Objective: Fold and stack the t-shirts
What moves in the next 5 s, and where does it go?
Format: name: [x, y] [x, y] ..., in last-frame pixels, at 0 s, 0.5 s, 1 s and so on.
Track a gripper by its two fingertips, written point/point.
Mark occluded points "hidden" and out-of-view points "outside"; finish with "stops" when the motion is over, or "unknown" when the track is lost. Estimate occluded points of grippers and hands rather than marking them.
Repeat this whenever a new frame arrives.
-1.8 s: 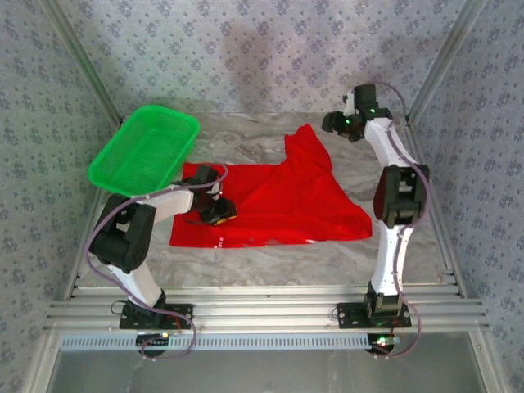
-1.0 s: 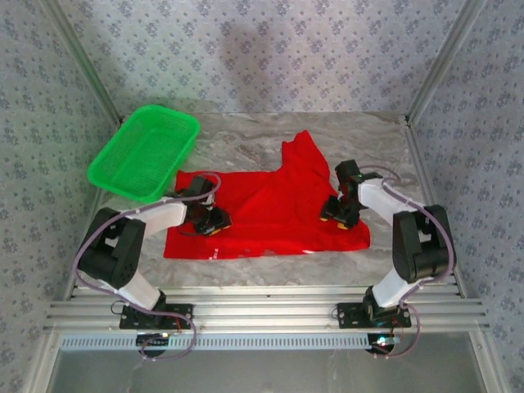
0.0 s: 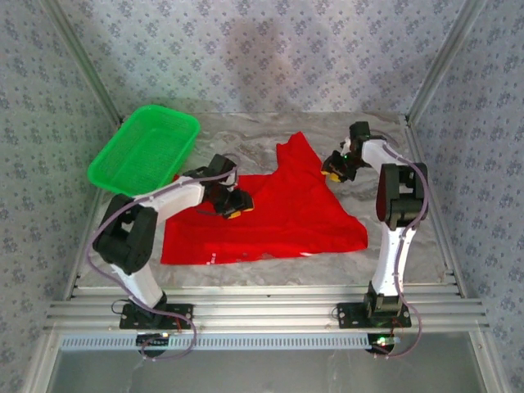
robot's left gripper: [240, 213]/[250, 208] [244, 220]/[253, 215] [243, 221]/[251, 217] [242, 222]/[251, 219] [242, 222]/[251, 219] [240, 222]/[250, 218] [232, 224]/[243, 220] [230, 224]/[244, 219] [208, 186]/[223, 176] [196, 193]/[212, 183] [187, 188]/[201, 176]
robot's right gripper: [323, 173]/[330, 177] [321, 175]/[322, 176] [328, 169]/[328, 169] [327, 151]/[328, 151] [328, 153]/[331, 152] [320, 169]/[335, 171] [328, 212]/[339, 219] [351, 210]/[364, 219] [315, 140]/[328, 144] [313, 136]/[324, 140] [308, 139]/[317, 144]

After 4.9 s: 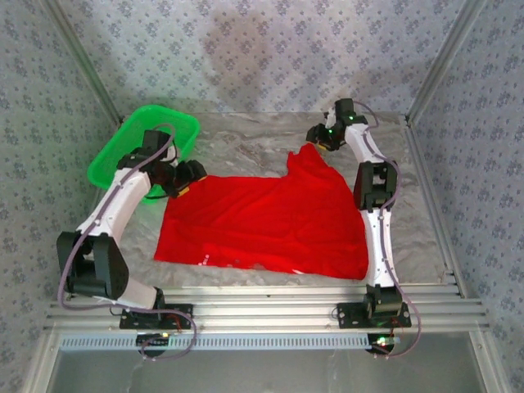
red t-shirt: [271, 220] [271, 220] [276, 219] [287, 215] [300, 214] stops
robot's left gripper: [188, 188]/[203, 177] [181, 191]/[195, 178] [189, 201]/[204, 189] [218, 227]/[234, 220] [236, 226]/[252, 220] [222, 168]/[239, 158] [208, 158]/[224, 151] [209, 156]/[223, 151] [211, 156]/[220, 153] [213, 157]/[218, 156] [212, 155]/[212, 155]
robot's right gripper: [308, 140]/[318, 145] [305, 141]/[311, 145] [325, 147]/[326, 147] [362, 150]/[362, 151] [378, 152]/[378, 152] [368, 151]/[368, 152] [357, 154]/[358, 154] [356, 157]/[356, 157] [356, 157]/[357, 158] [357, 158]/[358, 158] [361, 153]/[361, 153]

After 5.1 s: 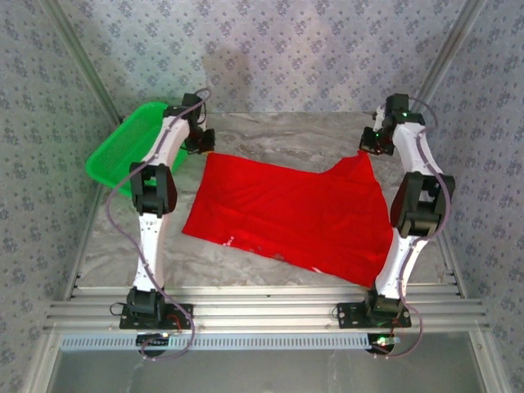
red t-shirt: [299, 214] [296, 212] [295, 218] [292, 227] [291, 230] stops
robot's left gripper: [210, 151]/[210, 151] [207, 146]/[207, 146] [204, 152]/[204, 152] [201, 167]/[201, 167] [197, 176]/[197, 176] [194, 193]/[194, 193] [193, 201]/[193, 201] [185, 194]/[197, 189] [244, 164]/[256, 160] [241, 201]/[249, 199] [230, 198]/[241, 194]
robot's right gripper: [364, 149]/[364, 149] [370, 153]/[371, 153] [371, 174]/[372, 174] [370, 201]/[371, 202] [372, 214]/[372, 215] [379, 231]/[380, 232] [381, 242]/[381, 242] [383, 241]/[393, 252] [356, 217]/[370, 228] [340, 224]/[349, 229] [339, 221]/[340, 222]

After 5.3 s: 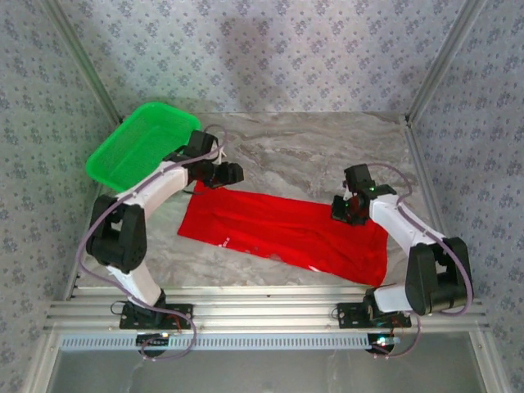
robot's left gripper: [230, 182]/[242, 178] [213, 165]/[230, 160] [193, 174]/[212, 169] [193, 186]/[212, 180] [198, 191]/[216, 185] [198, 198]/[215, 192] [196, 194]/[214, 189] [196, 194]/[214, 188] [196, 196]/[214, 191] [196, 199]/[214, 194] [197, 203]/[215, 198]
robot's right gripper: [335, 216]/[338, 217] [331, 217]/[342, 219] [337, 213]/[338, 214] [332, 225]/[333, 225] [337, 210]/[341, 211] [336, 215]/[347, 218] [336, 220]/[339, 221] [337, 215]/[337, 216] [325, 234]/[326, 234] [312, 252]/[313, 252] [300, 245]/[311, 249]

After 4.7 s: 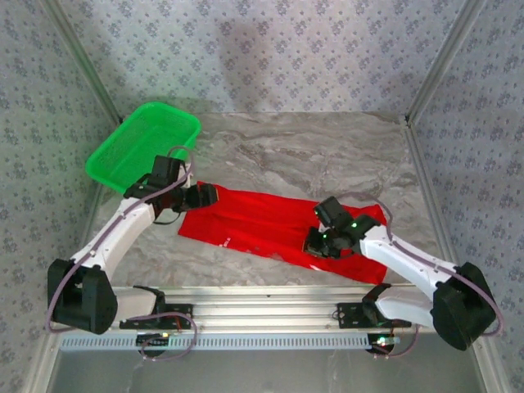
red t-shirt: [289, 231] [289, 231] [289, 231] [288, 231] [288, 229] [283, 211] [265, 190] [275, 194] [286, 198] stops
robot's left gripper: [196, 202]/[214, 197] [197, 203]/[215, 198] [196, 180]/[215, 175] [189, 162]/[209, 156] [219, 194]/[226, 193] [214, 210]/[219, 209] [235, 234]/[240, 231] [262, 247]/[269, 244] [243, 250]/[257, 245] [233, 266]/[246, 261] [237, 266]/[249, 262]
robot's right gripper: [306, 250]/[308, 251] [316, 238]/[331, 245] [349, 263]/[366, 275] [360, 218]/[381, 236] [346, 234]/[353, 241] [332, 180]/[338, 185] [276, 126]/[287, 137] [294, 152]/[311, 161] [304, 251]/[322, 260] [301, 264]/[313, 271] [299, 269]/[309, 274]

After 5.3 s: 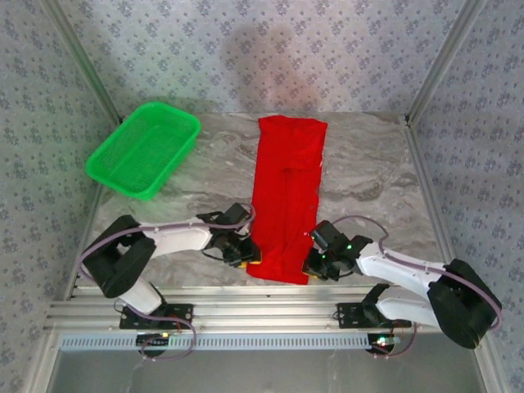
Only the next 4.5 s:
red t-shirt: [287, 198] [287, 198] [286, 192] [285, 175] [286, 170] stops
robot's left gripper: [251, 264]/[258, 262] [257, 258]/[257, 258] [249, 256]/[249, 256] [259, 181]/[259, 181] [258, 163]/[258, 163] [265, 155]/[270, 152] [249, 135]/[260, 126] [225, 184]/[237, 176] [209, 203]/[223, 196] [227, 204]/[240, 195]
robot's right gripper: [304, 272]/[308, 274] [299, 269]/[300, 269] [303, 265]/[304, 265] [310, 197]/[310, 197] [310, 177]/[310, 177] [307, 162]/[314, 168] [307, 146]/[314, 153] [272, 185]/[273, 186] [288, 145]/[292, 149] [295, 150]/[307, 160]

